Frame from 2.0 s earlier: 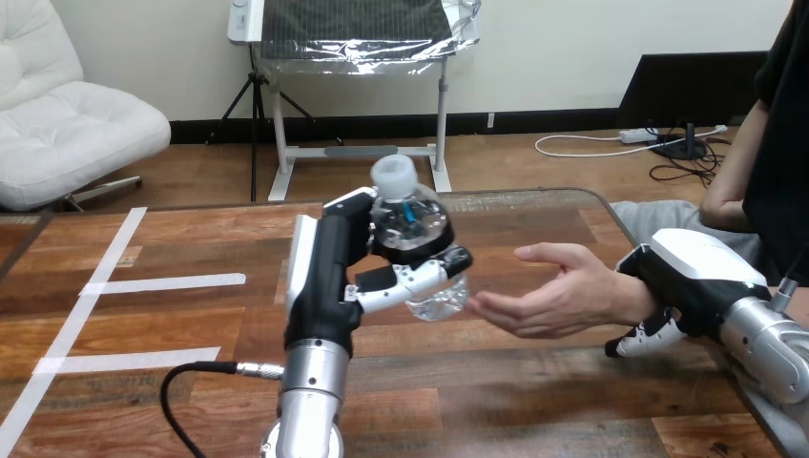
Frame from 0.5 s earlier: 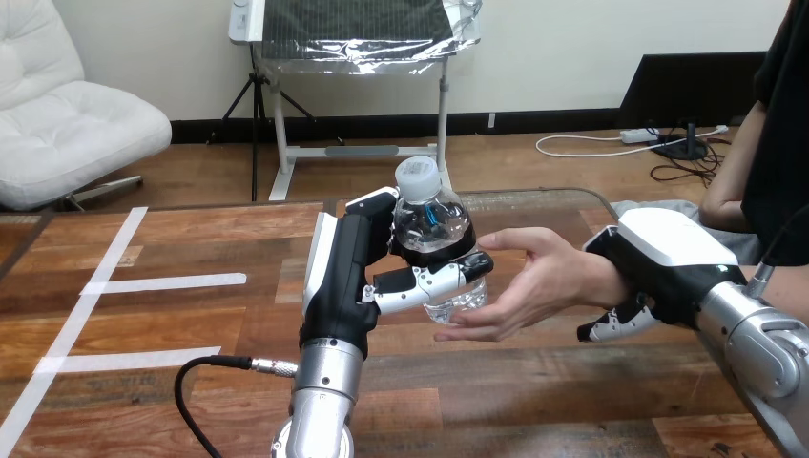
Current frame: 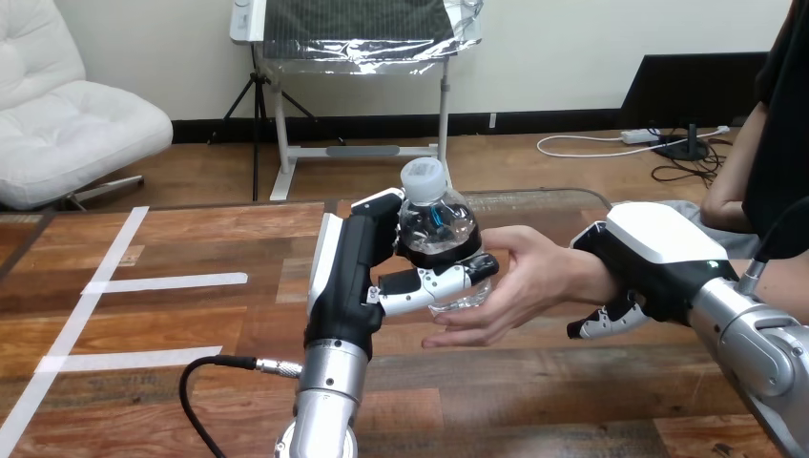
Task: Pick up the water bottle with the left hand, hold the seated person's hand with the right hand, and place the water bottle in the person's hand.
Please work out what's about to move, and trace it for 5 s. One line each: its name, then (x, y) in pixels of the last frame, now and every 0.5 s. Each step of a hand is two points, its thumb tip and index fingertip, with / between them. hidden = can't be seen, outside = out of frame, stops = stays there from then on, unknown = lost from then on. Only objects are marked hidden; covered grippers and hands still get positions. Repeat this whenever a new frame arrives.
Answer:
clear water bottle with white cap: (444, 244) (449, 245) (452, 245) (454, 248) (457, 253) (461, 256) (471, 254) (492, 259) (512, 253) (532, 246) (552, 238)
left robot hand: (494, 263)/(437, 207) (501, 263)/(442, 209) (504, 264)/(445, 209) (507, 268)/(449, 213) (510, 273)/(453, 217) (516, 276)/(459, 220) (526, 278)/(469, 219) (549, 287)/(489, 220) (571, 282)/(503, 201) (593, 273)/(516, 178) (615, 265)/(530, 154)
right robot hand: (569, 330)/(571, 256) (564, 326)/(566, 252) (561, 324)/(562, 249) (560, 326)/(561, 250) (560, 328)/(560, 251) (561, 330)/(561, 253) (566, 335)/(565, 256) (579, 345)/(562, 257) (586, 346)/(565, 247) (591, 345)/(570, 235) (596, 344)/(574, 223)
person's hand: (470, 239)/(434, 319) (467, 242)/(433, 312) (466, 243)/(434, 306) (469, 247)/(439, 307) (472, 252)/(443, 312) (477, 256)/(449, 315) (485, 254)/(456, 315) (504, 260)/(472, 319) (521, 260)/(487, 315) (537, 258)/(503, 309) (553, 257)/(518, 304)

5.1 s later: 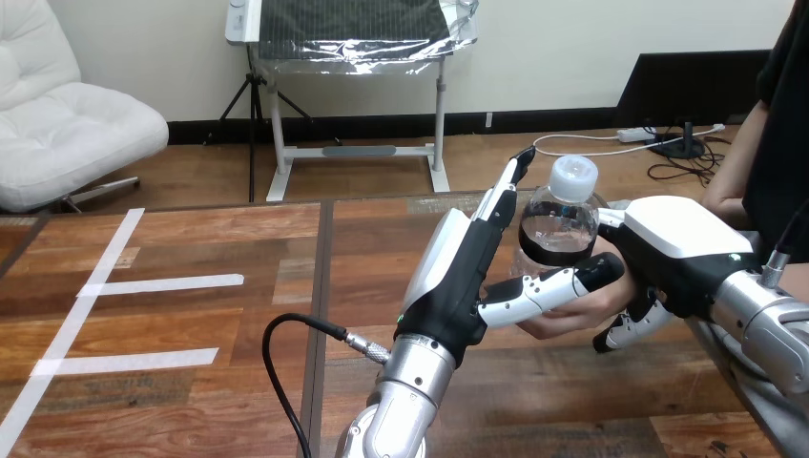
clear water bottle with white cap: (556, 237) (555, 242) (553, 245) (544, 245) (535, 244) (527, 248) (531, 251) (545, 249) (562, 246) (586, 237) (592, 233)
left robot hand: (619, 263)/(532, 149) (619, 262)/(531, 149) (619, 261)/(530, 147) (617, 258)/(527, 143) (614, 254)/(523, 139) (600, 234)/(517, 125) (551, 230)/(483, 139) (489, 216)/(438, 129) (429, 208)/(393, 125) (387, 225)/(355, 142) (380, 228)/(351, 135)
right robot hand: (597, 344)/(575, 220) (595, 348)/(574, 222) (593, 349)/(572, 221) (589, 340)/(567, 212) (584, 332)/(562, 202) (575, 304)/(570, 163) (565, 282)/(584, 132) (552, 240)/(569, 113) (537, 211)/(552, 106) (521, 233)/(525, 140) (513, 252)/(509, 170)
person's hand: (556, 257)/(521, 302) (555, 261)/(517, 305) (552, 264)/(514, 307) (544, 262)/(510, 305) (536, 261)/(506, 302) (531, 261)/(503, 297) (533, 259)/(503, 294) (546, 254)/(514, 287) (562, 248)/(528, 279) (587, 242)/(551, 271) (595, 241)/(553, 268)

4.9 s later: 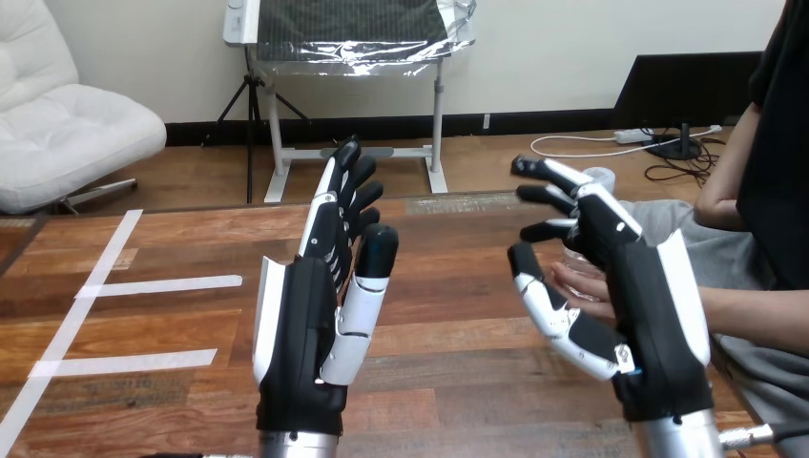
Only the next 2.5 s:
left robot hand: (383, 228)/(353, 139) (367, 232)/(346, 120) (358, 266)/(339, 161) (350, 301)/(332, 202) stops
right robot hand: (516, 248)/(513, 164) (504, 266)/(493, 191) (504, 275)/(490, 203) (503, 283)/(487, 215) stops

